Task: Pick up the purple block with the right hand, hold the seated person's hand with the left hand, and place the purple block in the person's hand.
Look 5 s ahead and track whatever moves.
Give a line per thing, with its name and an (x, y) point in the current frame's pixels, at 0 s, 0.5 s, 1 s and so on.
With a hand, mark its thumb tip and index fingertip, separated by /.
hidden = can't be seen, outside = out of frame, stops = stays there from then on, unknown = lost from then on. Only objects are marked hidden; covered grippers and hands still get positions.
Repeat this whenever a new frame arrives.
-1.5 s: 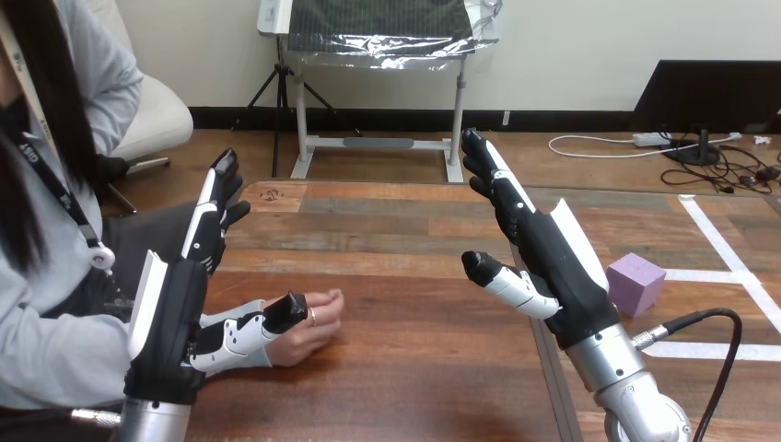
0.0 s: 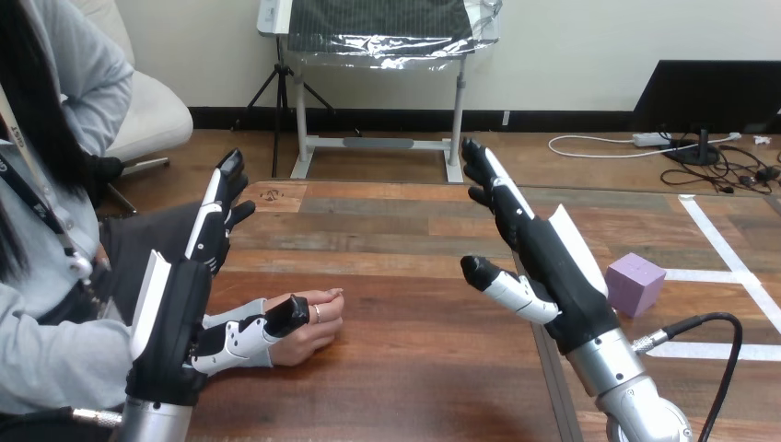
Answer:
left robot hand: (303, 305)/(237, 153) (300, 303)/(233, 152) (298, 302)/(229, 151) (297, 300)/(228, 150) (297, 299)/(227, 149) (297, 299)/(228, 151) (294, 298)/(226, 150) (289, 297)/(221, 149) (285, 295)/(216, 148) stops
right robot hand: (465, 263)/(466, 143) (467, 250)/(479, 137) (470, 238)/(492, 131) (491, 206)/(520, 103) (512, 175)/(549, 74) (533, 162)/(574, 85) (552, 157)/(596, 97) (565, 159)/(617, 105) (575, 163)/(638, 109) (581, 179)/(646, 127) (587, 189)/(650, 148)

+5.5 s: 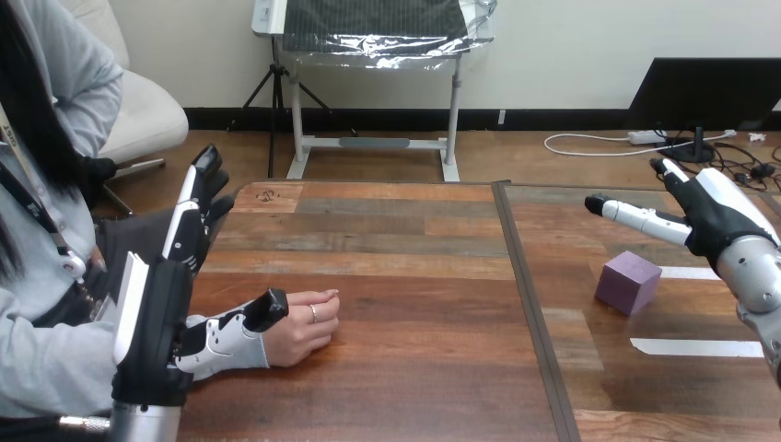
purple block: (628, 283) (628, 283) (628, 283) (628, 283) (619, 289) (604, 298) (589, 307) (583, 310) stops
left robot hand: (281, 297)/(214, 148) (276, 295)/(205, 147) (272, 301)/(202, 152) (269, 306)/(199, 158) (267, 307)/(197, 158) (267, 306)/(196, 154) (266, 306)/(196, 150) stops
right robot hand: (587, 201)/(653, 162) (585, 216)/(650, 176) (583, 232)/(645, 200) (582, 249)/(639, 224) (581, 261)/(634, 242) (580, 270)/(630, 256) (579, 278)/(625, 270) (583, 282)/(624, 275) (591, 281)/(624, 273) (595, 281)/(624, 270) (585, 278)/(616, 264)

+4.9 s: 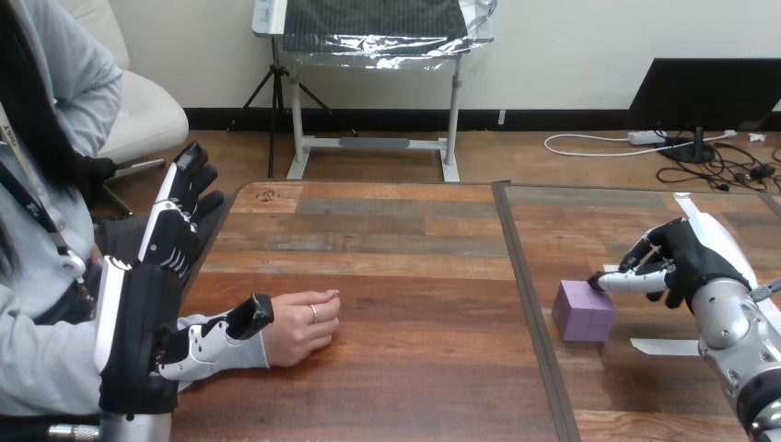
right robot hand: (589, 281)/(620, 267) (569, 265)/(603, 253) (552, 254)/(594, 227) (537, 256)/(584, 206) (524, 264)/(570, 198) (518, 276)/(558, 203) (524, 301)/(555, 223) (526, 327)/(550, 249) (531, 338)/(548, 259) (548, 351)/(558, 265) (570, 352)/(571, 272)

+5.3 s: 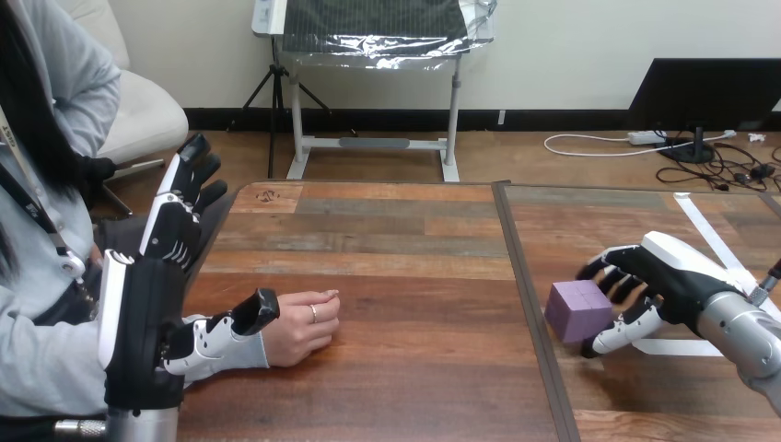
purple block: (578, 310) (586, 321) (589, 314) (592, 305) (596, 288) (590, 273) (585, 259) (557, 250) (534, 241) (512, 235) (492, 232)
left robot hand: (271, 297)/(200, 137) (267, 295)/(195, 129) (266, 298)/(196, 134) (266, 299)/(196, 136) (266, 298)/(198, 136) (279, 299)/(210, 142) (292, 300)/(223, 148) (308, 307)/(239, 158) (311, 313)/(245, 166) (303, 328)/(248, 181) (293, 338)/(253, 193)
right robot hand: (583, 350)/(578, 277) (587, 352)/(597, 291) (592, 342)/(604, 286) (593, 333)/(607, 276) (596, 317)/(614, 263) (588, 303)/(610, 250) (580, 288)/(607, 237) (553, 280)/(580, 227) (530, 272)/(557, 219) (509, 265)/(535, 211) (489, 263)/(515, 207)
human hand: (337, 292)/(339, 300) (337, 292)/(339, 300) (337, 292)/(339, 300) (337, 292)/(339, 300) (336, 289)/(338, 298) (320, 284)/(325, 295) (304, 280)/(311, 292) outside outside outside (156, 269)/(168, 282)

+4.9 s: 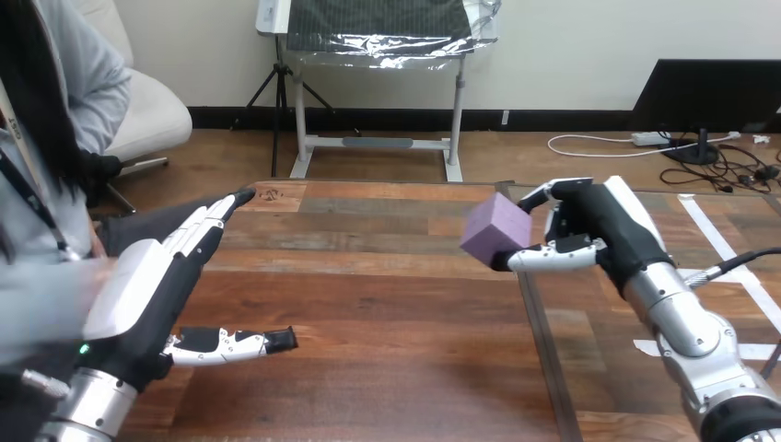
left robot hand: (295, 338)/(254, 192) (288, 336)/(247, 193) (288, 337)/(248, 195) (293, 340)/(254, 197) (293, 342)/(259, 201) (290, 346)/(262, 210) (273, 355)/(260, 233) (257, 367)/(257, 256) (242, 386)/(251, 277) (236, 401)/(248, 297) (237, 397)/(244, 304)
human hand: (128, 259)/(142, 271) (265, 280)/(277, 291) (322, 283)/(329, 292) (325, 287)/(325, 297) (327, 290)/(325, 300) (328, 292)/(326, 302) (329, 293)/(327, 302) (330, 293)/(327, 302) (330, 293)/(327, 302) (331, 294)/(329, 302) (335, 298)/(330, 306)

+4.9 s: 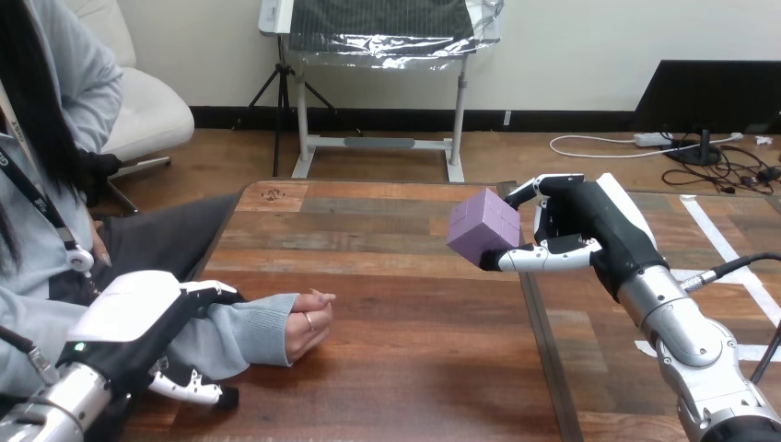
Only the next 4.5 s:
purple block: (483, 228) (483, 233) (483, 237) (483, 242) (482, 243) (480, 244) (470, 252) (458, 262) (447, 272) (435, 287)
left robot hand: (238, 398)/(245, 303) (232, 391)/(238, 308) (226, 383)/(230, 313) (220, 376)/(222, 317) (220, 376)/(220, 316) (220, 375)/(219, 315) (226, 379)/(224, 312) (234, 384)/(230, 309) (241, 389)/(237, 306) (252, 383)/(249, 300)
right robot hand: (481, 260)/(505, 201) (481, 265)/(505, 206) (482, 270)/(505, 210) (482, 275)/(505, 215) (480, 276)/(504, 216) (479, 277)/(502, 217) (470, 285)/(492, 225) (459, 295)/(480, 235) (448, 305)/(469, 245) (437, 320)/(457, 260)
human hand: (334, 295)/(330, 304) (338, 306)/(332, 315) (342, 317)/(334, 327) (345, 327)/(337, 338) (341, 319)/(336, 330) (336, 312)/(335, 322) (341, 310)/(351, 334) (348, 309)/(371, 352) (355, 309)/(391, 370) (369, 304)/(407, 373)

